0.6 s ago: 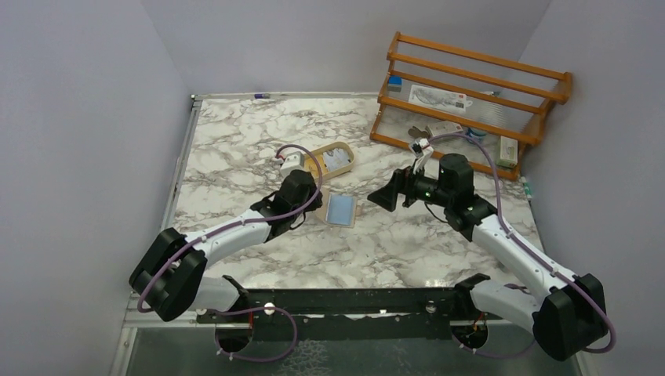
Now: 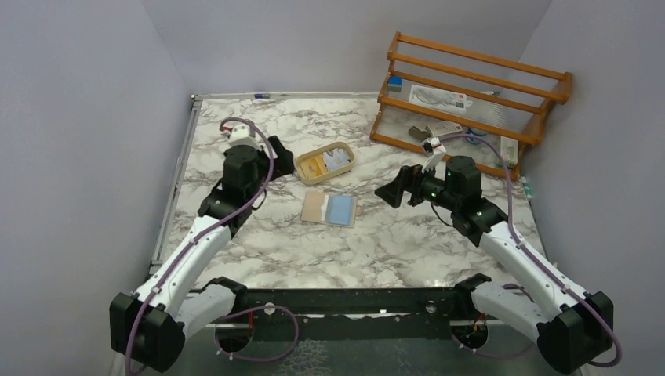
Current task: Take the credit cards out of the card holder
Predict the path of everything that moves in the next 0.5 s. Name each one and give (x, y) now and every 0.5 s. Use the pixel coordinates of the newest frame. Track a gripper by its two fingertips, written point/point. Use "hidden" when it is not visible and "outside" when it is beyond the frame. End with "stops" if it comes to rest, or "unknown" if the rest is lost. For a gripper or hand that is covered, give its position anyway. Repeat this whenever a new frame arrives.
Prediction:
robot's left gripper: (263, 161)/(292, 154) (242, 165)/(268, 155)

